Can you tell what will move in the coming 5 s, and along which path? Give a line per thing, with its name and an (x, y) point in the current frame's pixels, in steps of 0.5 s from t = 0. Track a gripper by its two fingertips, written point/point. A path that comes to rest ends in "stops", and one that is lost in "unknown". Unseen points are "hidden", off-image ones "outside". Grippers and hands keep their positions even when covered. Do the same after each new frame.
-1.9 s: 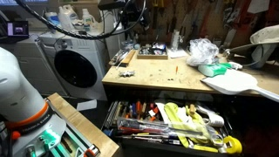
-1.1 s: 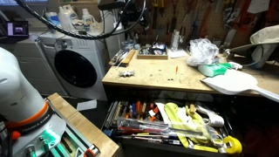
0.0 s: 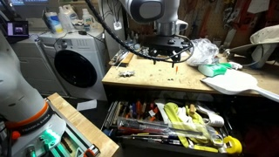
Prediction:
gripper: (172, 67)/(155, 64) (187, 81)/(170, 77) (193, 92)/(176, 86) (193, 90)/(176, 85) (191, 101)/(176, 94) (194, 107)/(179, 100) (196, 108)/(182, 102) (196, 110)/(185, 105) (193, 110)/(189, 108) (195, 112)/(186, 107) (193, 113)/(184, 108)

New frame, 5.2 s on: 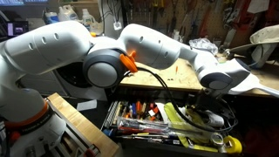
gripper: (193, 112)/(187, 109) (195, 115)/(190, 113) (203, 126)/(197, 124) (207, 132)/(201, 131) (210, 134)/(204, 134) (212, 136)/(207, 136) (217, 141)/(211, 141) (220, 143)/(212, 143) (228, 136)/(211, 137) (222, 121)/(207, 124) (216, 121)/(203, 123)

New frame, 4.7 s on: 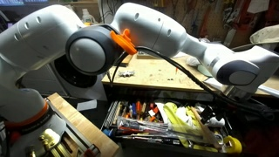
gripper: (217, 121)/(203, 124) (218, 120)/(203, 123) (216, 124)/(200, 125) (212, 116)/(195, 117) (196, 102)/(180, 104) (195, 102)/(180, 105) (196, 103)/(180, 106) (198, 100)/(183, 102) (201, 106)/(186, 109) (202, 108)/(188, 112) (200, 110)/(192, 112)

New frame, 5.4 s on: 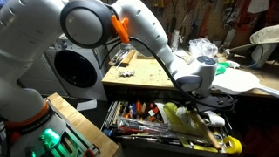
wooden-handled claw hammer: (204, 125) (204, 125) (204, 125) (205, 126) (209, 128) (214, 132) (215, 131) (214, 127) (213, 124) (215, 119) (205, 102)
gripper: (199, 111)/(191, 113) (197, 112)/(191, 113) (197, 112)/(192, 114) (197, 113)/(193, 114) (198, 113)/(193, 114) (202, 115)/(197, 117) (199, 115)/(196, 117) (194, 109)/(191, 112) (191, 110)/(188, 113) (191, 104)/(188, 108) (185, 88)/(182, 92)

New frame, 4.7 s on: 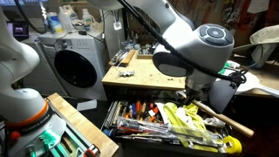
wooden-handled claw hammer: (218, 116) (194, 91) (170, 81) (147, 74) (147, 85) (147, 95) (146, 98) stops
gripper: (191, 99)/(188, 103) (178, 77)/(175, 81) (155, 64)/(151, 67) (146, 57)/(142, 59) (146, 57)/(142, 59) (147, 57)/(142, 60) (149, 63)/(136, 69) (147, 72)/(133, 78) (144, 76)/(130, 81) (146, 78)/(132, 83) (147, 79)/(135, 83)

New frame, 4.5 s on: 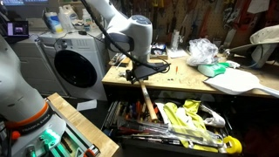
wooden-handled claw hammer: (146, 98) (148, 98) (150, 97) (152, 89) (155, 74) (154, 63) (152, 63) (150, 65) stops
gripper: (146, 78)/(132, 83) (147, 78)/(134, 82) (144, 82)/(138, 83) (143, 80)/(139, 81) (147, 64)/(143, 66) (142, 55)/(139, 57) (138, 58)/(136, 61) (136, 62)/(134, 65) (134, 62)/(132, 65) (135, 61)/(134, 64) (137, 59)/(135, 64)

